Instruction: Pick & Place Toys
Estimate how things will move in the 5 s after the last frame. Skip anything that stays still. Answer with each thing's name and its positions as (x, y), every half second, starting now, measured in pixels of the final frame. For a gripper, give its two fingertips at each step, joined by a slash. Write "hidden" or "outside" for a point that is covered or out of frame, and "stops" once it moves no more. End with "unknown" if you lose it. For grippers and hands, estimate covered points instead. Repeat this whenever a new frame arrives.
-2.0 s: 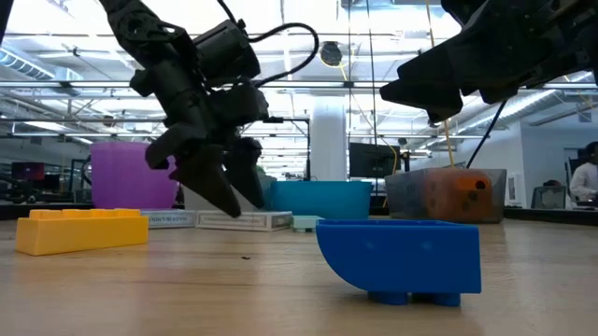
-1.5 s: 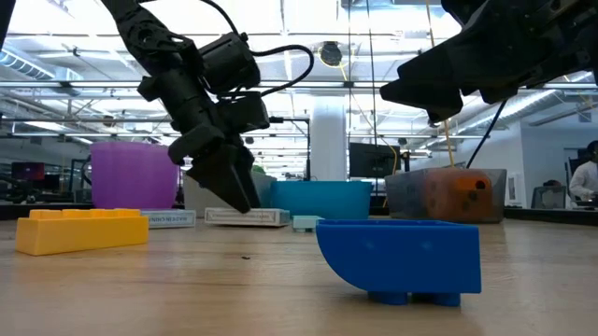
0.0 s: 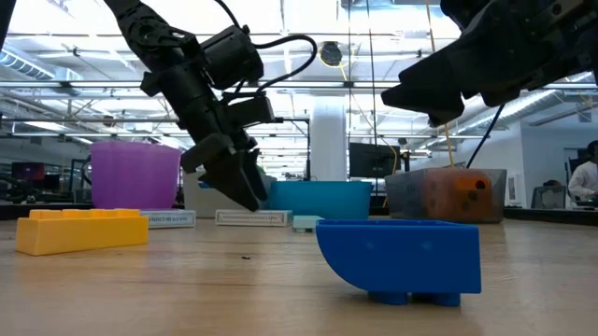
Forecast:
flat wooden box: (253, 217) (253, 217) (253, 217) (253, 217) (253, 217) (254, 217) (257, 209) (265, 167) (263, 130) (270, 108) (269, 104)
robot's left gripper: (266, 199)/(257, 210) (265, 201)/(259, 208) (265, 201)/(259, 207) (262, 204)/(253, 210) (260, 205)/(254, 210) (263, 223)/(255, 230) (267, 219)/(261, 225) (279, 168)/(273, 164) (278, 150)/(267, 121) (286, 131)/(271, 93) (288, 126)/(269, 83)
robot's right gripper: (394, 80)/(380, 97) (394, 80)/(380, 97) (394, 82)/(380, 98) (394, 81)/(380, 98) (394, 82)/(380, 98) (395, 82)/(380, 98) (395, 82)/(380, 98) (393, 92)/(377, 95) (331, 61)/(322, 50) (291, 94)/(288, 75) (288, 94)/(287, 84)

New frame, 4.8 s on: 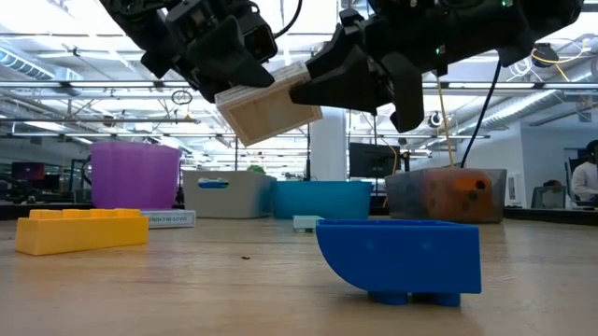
flat wooden box: (269, 104) (270, 104) (284, 100) (298, 102) (314, 124) (315, 154) (310, 175) (310, 182) stops
robot's left gripper: (287, 126)/(269, 86) (290, 128)/(272, 82) (294, 71)/(276, 28) (261, 24)/outside (272, 27)/outside (297, 13)/outside outside outside outside (236, 73)/(228, 53) (207, 98)/(190, 76)
robot's right gripper: (288, 96)/(287, 81) (288, 92)/(287, 86) (291, 98)/(290, 92) (311, 82)/(312, 77) (322, 111)/(324, 111) (323, 145)/(326, 146) (317, 171)/(321, 173) (316, 167)/(323, 170) (310, 85)/(314, 96) (320, 66)/(310, 78) (312, 87)/(300, 92)

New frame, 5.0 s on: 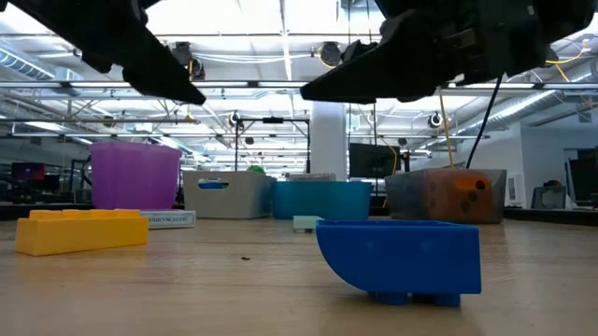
mint green toy brick: (307, 223) (307, 223) (307, 223) (307, 223) (307, 219) (307, 213) (293, 187) (287, 112) (280, 71) (274, 41) (268, 21)
robot's left gripper: (207, 98)/(190, 76) (189, 114)/(169, 86) (191, 113)/(173, 87) (191, 114)/(172, 89) (191, 114)/(172, 89) (191, 114)/(172, 89) (196, 114)/(182, 89) (246, 87)/(256, 39) (271, 86)/(283, 39) (284, 56)/outside (298, 40)/outside
robot's right gripper: (312, 87)/(300, 92) (299, 159)/(294, 149) (299, 209)/(297, 198) (312, 229)/(309, 216) (310, 225)/(309, 218) (311, 223)/(311, 223) (299, 207)/(299, 207) (287, 129)/(287, 129) (277, 83)/(277, 83) (268, 50)/(268, 50) (262, 27)/(262, 27)

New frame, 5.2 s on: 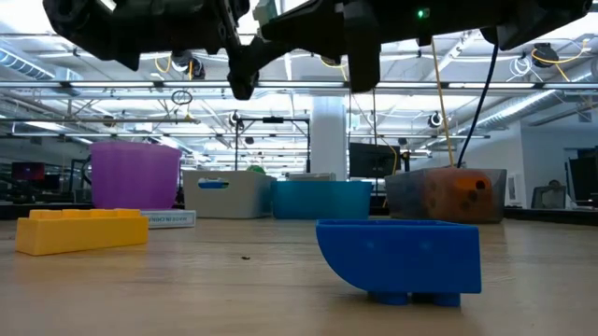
mint green toy brick: (266, 15) (265, 15) (267, 19) (268, 123) (259, 199) (244, 213) (235, 221) (235, 221) (235, 221) (235, 220) (240, 186)
robot's left gripper: (306, 38)/outside (302, 20)/outside (302, 18)/outside (305, 37)/(301, 13) (286, 74)/(286, 68) (279, 87)/(279, 76) (259, 162)/(260, 158) (248, 210)/(254, 216) (237, 221)/(243, 227) (238, 222)/(241, 226) (244, 201)/(247, 203)
robot's right gripper: (262, 28)/(262, 28) (262, 31)/(262, 31) (263, 34)/(264, 32) (277, 60)/(284, 47) (307, 76)/(315, 59) (304, 101)/(306, 96) (317, 128)/(317, 120) (323, 137)/(322, 130) stops

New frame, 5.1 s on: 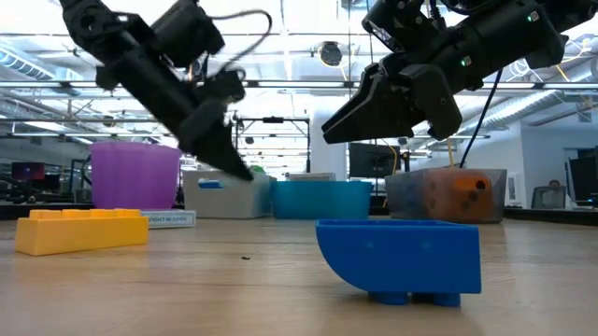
mint green toy brick: (241, 177) (224, 141) (216, 155) hidden hidden hidden hidden hidden hidden hidden hidden
robot's left gripper: (249, 185)/(252, 185) (232, 139)/(240, 139) (219, 157)/(230, 156) (225, 150)/(239, 147) (282, 65)/(285, 45) outside outside outside outside outside outside

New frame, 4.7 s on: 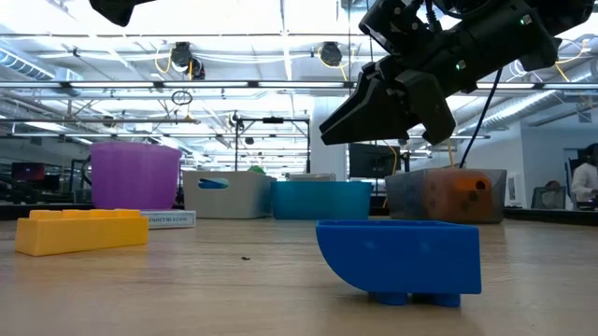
blue curved toy block: (400, 260) (400, 260) (400, 260) (400, 260) (400, 260) (400, 260) (400, 260) (391, 258) (355, 233) (343, 161) (330, 90)
robot's left gripper: outside outside (187, 9)/outside (178, 3)/outside (180, 3)/outside (180, 4)/outside (180, 4)/outside (180, 4)/outside (179, 6)/outside (181, 7)/outside (249, 63)/(255, 29)
robot's right gripper: (321, 138)/(320, 130) (320, 137)/(319, 128) (311, 118)/(313, 115) (331, 20)/(317, 37) (357, 65)/(339, 86) (380, 117)/(339, 135) (384, 152)/(331, 170) (412, 250)/(330, 241) (360, 268)/(332, 255) (349, 235)/(329, 228) (323, 104)/(319, 100)

